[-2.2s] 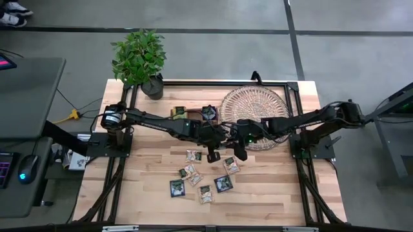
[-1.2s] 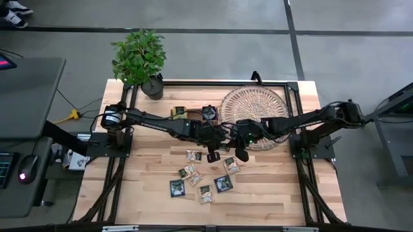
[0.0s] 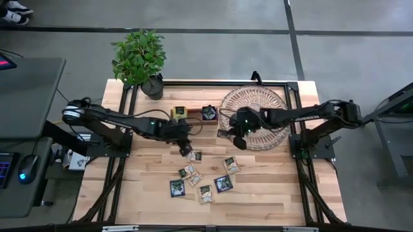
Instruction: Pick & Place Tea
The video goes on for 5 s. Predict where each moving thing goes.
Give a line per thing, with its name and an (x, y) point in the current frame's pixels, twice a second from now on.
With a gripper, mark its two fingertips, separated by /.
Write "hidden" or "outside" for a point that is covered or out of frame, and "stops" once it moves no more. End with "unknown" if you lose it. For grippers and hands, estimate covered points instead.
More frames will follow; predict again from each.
dark blue tea packet: (223, 134) (208, 116) (209, 114) stops
robot's left gripper: (188, 135)/(192, 141) (182, 136)/(186, 141) (177, 136)/(181, 141) stops
robot's right gripper: (226, 133)/(226, 133) (214, 116)/(214, 116) (209, 111)/(209, 111) (213, 111)/(213, 111) (212, 110)/(212, 110) (210, 110)/(210, 110) (211, 109)/(211, 109) (211, 110)/(211, 108) (211, 110)/(212, 105) (207, 108)/(208, 103) (209, 108)/(210, 102)

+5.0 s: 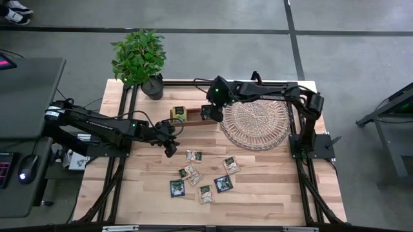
robot's left gripper: (177, 138)/(180, 144) (177, 138)/(180, 144) (177, 138)/(180, 144) (177, 138)/(180, 144) (177, 138)/(180, 144) (177, 139)/(180, 144) (174, 152)/(177, 157) (166, 174)/(170, 179) (171, 180)/(174, 186) stops
robot's right gripper: (209, 108)/(210, 102) (205, 121)/(205, 116) (205, 120)/(205, 120) (202, 119)/(202, 119) (203, 110)/(203, 110) (199, 118)/(199, 118) (196, 148)/(196, 148) (222, 162)/(222, 162) (238, 170)/(238, 170) (250, 168)/(250, 168) (252, 167)/(252, 167)

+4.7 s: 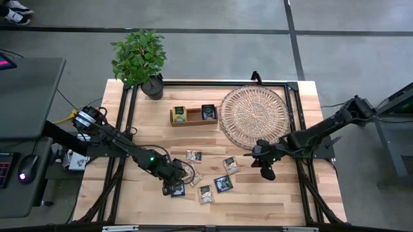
dark blue tea packet: (177, 188) (177, 188) (177, 188) (178, 188) (181, 188) (182, 187) (182, 184) (185, 178) (199, 165) (213, 152) (218, 147)
robot's left gripper: (173, 176)/(175, 184) (175, 179)/(176, 187) (176, 178)/(177, 185) (176, 175)/(177, 183) (176, 180)/(177, 187) (175, 183)/(175, 184) (173, 181)/(173, 181) (179, 173)/(179, 173) (194, 158)/(194, 158) (211, 145)/(211, 145) (214, 141)/(214, 141)
robot's right gripper: (252, 168)/(252, 167) (251, 167)/(251, 167) (251, 167)/(251, 167) (251, 167)/(251, 167) (251, 167)/(251, 167) (251, 167)/(251, 167) (250, 166)/(250, 166) (243, 166)/(243, 166) (235, 156)/(234, 154) (231, 148)/(231, 142) (222, 146)/(222, 140)

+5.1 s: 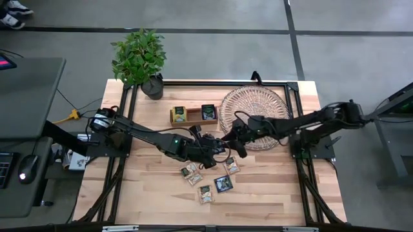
dark blue tea packet: (218, 147) (218, 147) (218, 146) (219, 146) (219, 145) (216, 129) (212, 115) (210, 113) stops
robot's left gripper: (214, 141)/(214, 141) (213, 142)/(213, 142) (214, 141)/(214, 141) (214, 142)/(214, 142) (202, 138)/(202, 138) (185, 139)/(185, 139) (186, 145)/(186, 145) stops
robot's right gripper: (220, 146)/(220, 141) (216, 143)/(216, 139) (217, 143)/(217, 141) (217, 143)/(217, 143) (220, 143)/(220, 143) (219, 125)/(219, 125) (212, 112)/(212, 112) (212, 106)/(212, 106) (211, 108)/(211, 108) stops

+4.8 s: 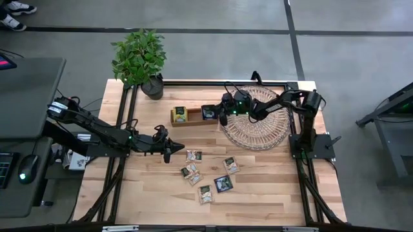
robot's left gripper: (185, 147)/(185, 147) (185, 147)/(185, 147) (185, 147)/(185, 147) (189, 152)/(189, 152) (210, 172)/(210, 172) (217, 187)/(217, 187) stops
robot's right gripper: (209, 109)/(209, 109) (210, 112)/(210, 112) (209, 112)/(211, 107) (222, 120)/(222, 114) (239, 147)/(238, 141) (244, 170)/(245, 166) (243, 173)/(245, 170) (242, 173)/(245, 170) (242, 172)/(244, 169) (240, 178)/(243, 175) (229, 188)/(234, 186)

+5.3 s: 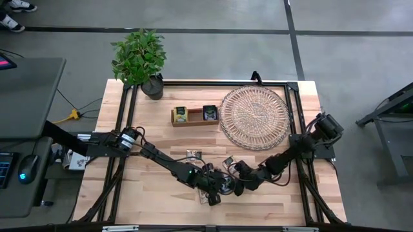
dark blue tea packet: (226, 184) (226, 185) (228, 183) (234, 165) (236, 126) (220, 109) (210, 112) (210, 113) (209, 113) (209, 113) hidden
robot's left gripper: (217, 186)/(217, 186) (217, 187)/(217, 187) (212, 181)/(212, 181) (209, 173)/(209, 173) (201, 158)/(201, 158) (192, 154)/(192, 154) (188, 153)/(188, 153) stops
robot's right gripper: (228, 188)/(232, 185) (231, 189)/(231, 189) (233, 187)/(233, 187) (240, 168)/(240, 168) (241, 125)/(241, 125) (225, 107)/(225, 107) (216, 103)/(216, 103) (214, 106)/(214, 106) (213, 109)/(213, 109) stops

